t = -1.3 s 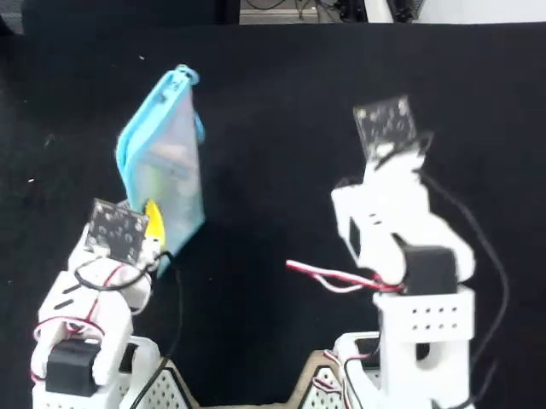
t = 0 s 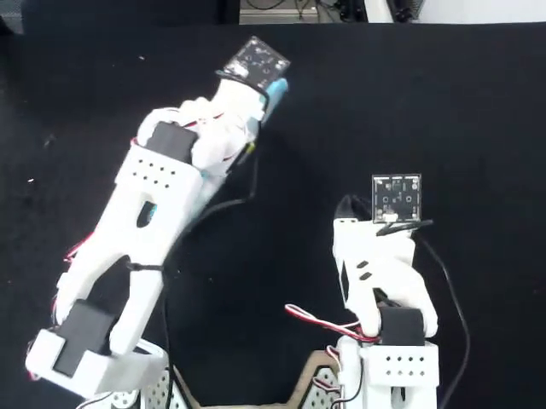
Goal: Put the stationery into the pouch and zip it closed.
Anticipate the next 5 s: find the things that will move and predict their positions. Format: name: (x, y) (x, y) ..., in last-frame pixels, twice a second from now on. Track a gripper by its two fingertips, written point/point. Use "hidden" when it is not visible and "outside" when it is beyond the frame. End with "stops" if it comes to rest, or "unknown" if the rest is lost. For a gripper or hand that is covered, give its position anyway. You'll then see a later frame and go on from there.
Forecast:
translucent pouch with blue zipper: (217, 164) (249, 196) (266, 214) stops
left gripper: (251, 146)/(241, 146) (264, 148)/(248, 158) (217, 193)/(206, 203) (150, 259)/(142, 256) (146, 270)/(138, 268) stops
right gripper: (347, 195)/(357, 196) (347, 195)/(357, 196) (346, 195)/(356, 196) (294, 211)/(304, 210) (297, 224)/(307, 222) (329, 240)/(339, 239) (349, 248)/(358, 248) (350, 253)/(359, 253) (351, 261)/(360, 261) stops

